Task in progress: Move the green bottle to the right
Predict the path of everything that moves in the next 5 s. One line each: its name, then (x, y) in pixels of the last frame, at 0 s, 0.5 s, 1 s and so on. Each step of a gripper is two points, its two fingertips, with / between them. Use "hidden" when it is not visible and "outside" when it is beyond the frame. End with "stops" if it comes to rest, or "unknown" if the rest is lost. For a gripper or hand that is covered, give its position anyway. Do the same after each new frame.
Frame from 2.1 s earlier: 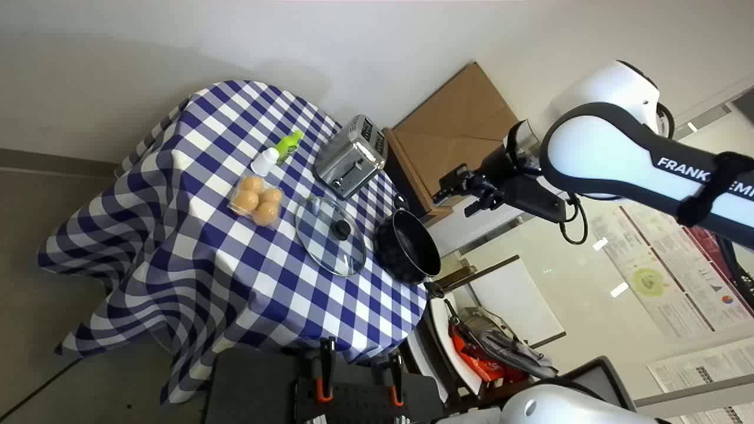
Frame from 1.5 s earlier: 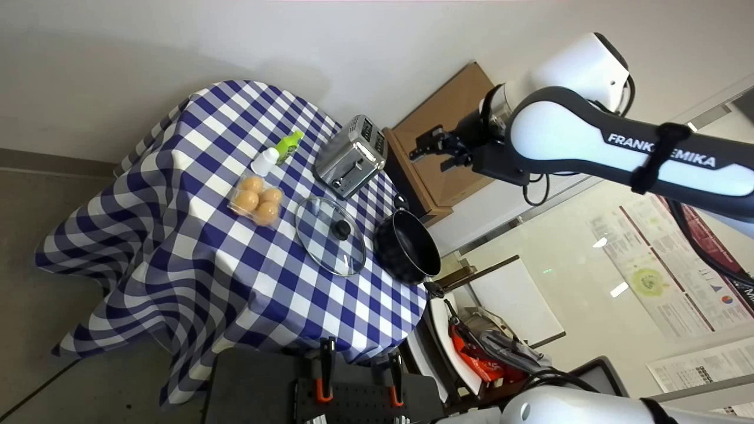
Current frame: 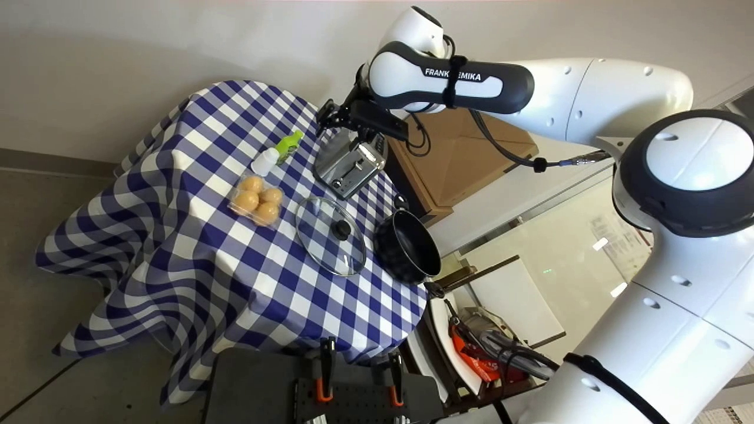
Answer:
green bottle: (286, 146) (286, 146) (286, 146) (286, 146) (286, 146) (286, 146) (286, 146) (287, 146) (291, 140) (317, 138) (356, 156)
gripper: (350, 148)/(320, 138) (342, 143)/(313, 134) (332, 150)/(304, 145) (322, 150)/(294, 147) (316, 152)/(288, 149) (309, 145)/(280, 143) (308, 147)/(280, 144) (302, 148)/(282, 147) (297, 145)/(283, 144) (329, 132)/(315, 129) (367, 157)/(354, 154)

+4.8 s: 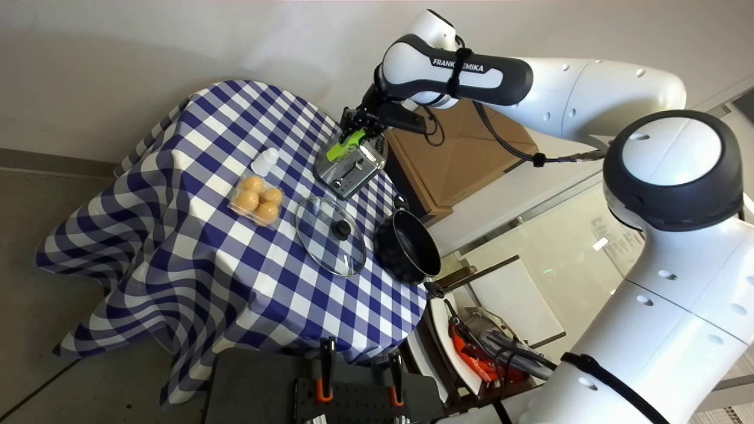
green bottle: (345, 145) (372, 179) (395, 236) (421, 283) (429, 287) (419, 300) (414, 308) stops
gripper: (355, 145)/(342, 143) (382, 179)/(368, 175) (401, 244)/(388, 237) (431, 294)/(420, 283) (435, 294)/(424, 283) (427, 305)/(415, 294) (420, 315)/(408, 305) (421, 312)/(408, 303) (421, 310)/(407, 300) (428, 311)/(404, 293) (436, 301)/(412, 282)

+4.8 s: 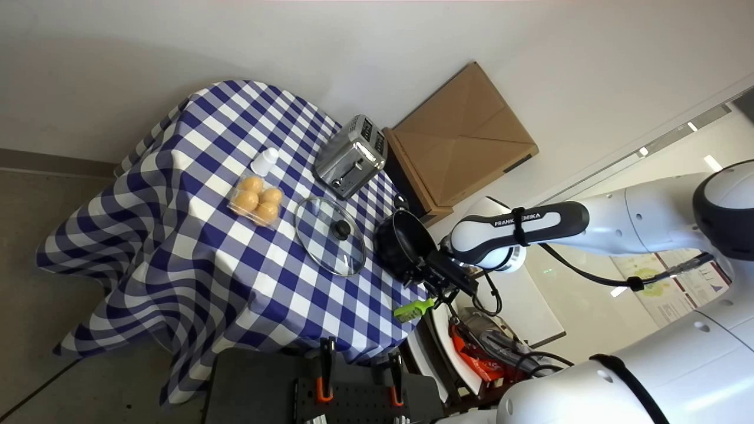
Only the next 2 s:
gripper: (430, 307)/(406, 289) (452, 285)/(428, 266) (462, 227)/(440, 206) (451, 190)/(437, 160) (467, 218)/(454, 191)

